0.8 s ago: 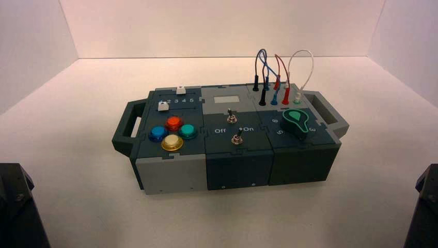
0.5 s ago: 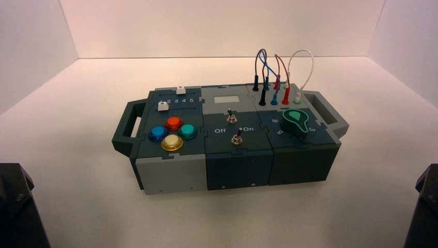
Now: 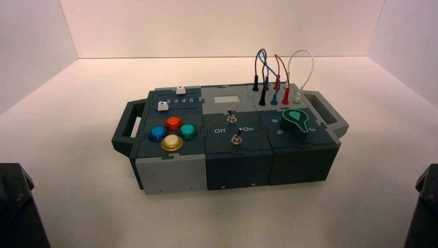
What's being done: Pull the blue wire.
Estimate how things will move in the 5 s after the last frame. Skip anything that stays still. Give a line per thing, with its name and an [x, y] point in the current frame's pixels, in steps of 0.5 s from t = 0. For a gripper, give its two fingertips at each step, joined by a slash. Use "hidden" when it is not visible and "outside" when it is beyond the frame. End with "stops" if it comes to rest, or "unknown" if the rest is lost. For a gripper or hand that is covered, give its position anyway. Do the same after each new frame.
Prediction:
robot's left gripper: outside [129, 22]/[129, 22] [149, 37]/[149, 37] [153, 42]/[153, 42] [152, 43]/[153, 43] [153, 40]/[153, 40] [153, 40]/[153, 40] [154, 34]/[154, 34] stops
robot's right gripper: outside [346, 27]/[346, 27] [296, 67]/[318, 72] [268, 90]/[295, 94] [271, 94]/[298, 97] [266, 94]/[291, 96] [269, 92]/[295, 94] [263, 92]/[288, 94] [272, 94]/[277, 94] [274, 74]/[279, 75] [270, 78]/[275, 79]

